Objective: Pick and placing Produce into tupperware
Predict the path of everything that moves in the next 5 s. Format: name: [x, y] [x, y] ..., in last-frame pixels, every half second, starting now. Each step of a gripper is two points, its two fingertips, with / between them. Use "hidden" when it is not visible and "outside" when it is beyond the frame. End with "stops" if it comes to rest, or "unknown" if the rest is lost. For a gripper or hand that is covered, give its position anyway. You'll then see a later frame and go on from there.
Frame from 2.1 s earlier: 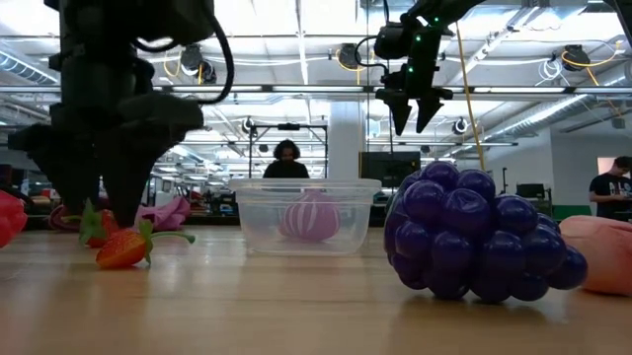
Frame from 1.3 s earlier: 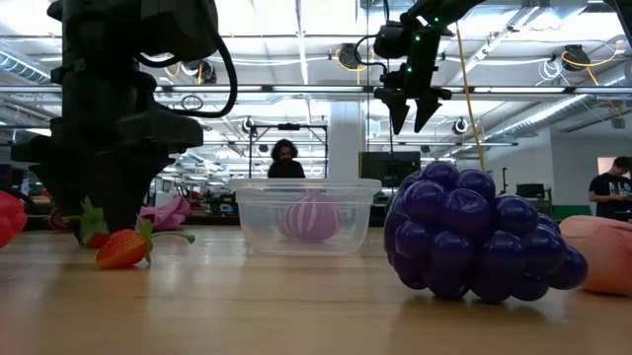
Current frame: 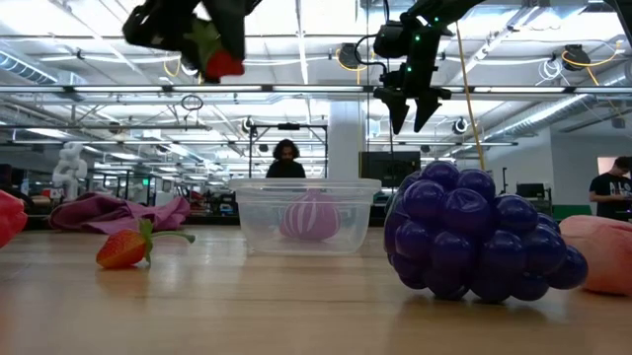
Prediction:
red strawberry with large leaves: [216, 54] [253, 84] [290, 113] [320, 140] [320, 154] [320, 168] [318, 169] [318, 170] [317, 191] [319, 190] [328, 195]
robot's left gripper: [217, 81]/[239, 60] [269, 114]/[289, 94] [310, 138]/[330, 119] [321, 166]/[341, 151] [327, 183]/[346, 170] [326, 190]/[347, 176] [324, 189]/[345, 175] [324, 189]/[346, 175] [320, 210]/[342, 198] [320, 210]/[342, 197] [332, 206]/[357, 188]
robot's right gripper: [396, 135]/[415, 133] [400, 135]/[419, 133] [409, 137]/[428, 135] [408, 137]/[427, 134] [404, 134]/[423, 132] stops

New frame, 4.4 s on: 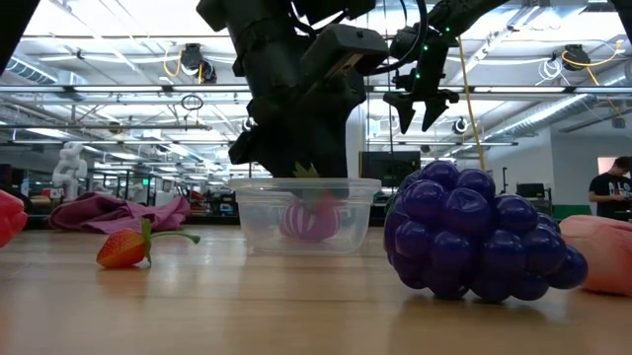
red strawberry with large leaves: [317, 191] [329, 184] [324, 226] stops
robot's left gripper: [320, 209]/[342, 197] [334, 205]/[357, 188] [320, 204]/[350, 184] [294, 73]/[316, 41] [175, 80]/[200, 51] [139, 185]/[159, 173] [132, 185]/[145, 171] [116, 244]/[122, 247] [108, 262]/[111, 271] [109, 262]/[112, 270] [116, 262]/[119, 266]

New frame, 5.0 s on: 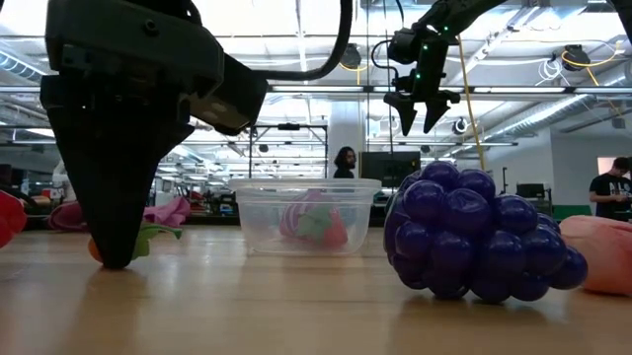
orange-red strawberry with long stem: [121, 245] [186, 100] [282, 109] [313, 138] [331, 183] [326, 197] stops
robot's left gripper: [116, 262]/[119, 266] [183, 120]/[192, 109] [283, 123]/[291, 113] [316, 149]/[324, 142] [335, 192]/[344, 187] [332, 211]/[341, 207] stops

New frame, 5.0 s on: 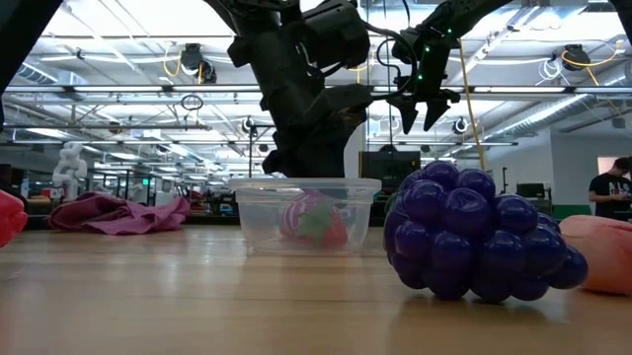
orange-red strawberry with long stem: [326, 199] [326, 199] [325, 199] [329, 224] stops
robot's left gripper: [334, 210]/[344, 206] [334, 210]/[343, 206] [332, 211]/[342, 206] [330, 203]/[349, 193] [299, 85]/[311, 54] [163, 93]/[172, 59] outside outside [13, 125]/[21, 102] outside/[14, 99] outside

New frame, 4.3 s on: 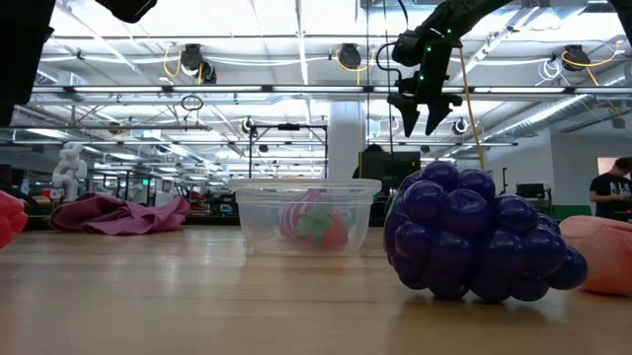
red dragon fruit: [2, 218] [2, 218] [2, 218] [2, 218] [1, 216] [1, 215] [0, 213] [2, 207] [94, 144] [201, 103] [281, 124]
robot's left gripper: outside/[8, 104] outside outside outside outside outside outside outside [48, 161]/[56, 134] [217, 128]/[234, 110] [292, 138]/[310, 124]

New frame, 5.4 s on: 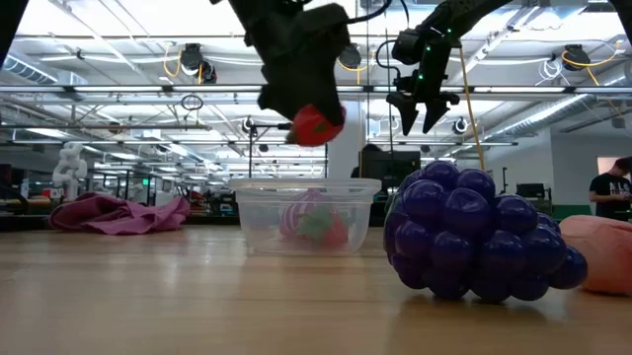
red dragon fruit: [316, 125] [319, 155] [321, 184] [322, 190] [325, 198] [330, 211] stops
robot's left gripper: [322, 139]/[339, 126] [332, 180]/[350, 170] [332, 200]/[350, 191] [328, 203]/[346, 194] [327, 204]/[347, 193] [323, 205]/[351, 192] [326, 153]/[353, 128] [334, 76]/[351, 32] [203, 128]/[199, 130] [135, 104]/[141, 109] [121, 127]/[125, 131]
robot's right gripper: [405, 136]/[423, 134] [403, 135]/[421, 133] [402, 133]/[420, 132] [402, 134]/[420, 132] [402, 134]/[420, 132] [403, 134]/[421, 133] [403, 134]/[421, 133] [409, 138]/[426, 136] [397, 136]/[411, 138] [387, 124]/[394, 129] [454, 126]/[445, 133]

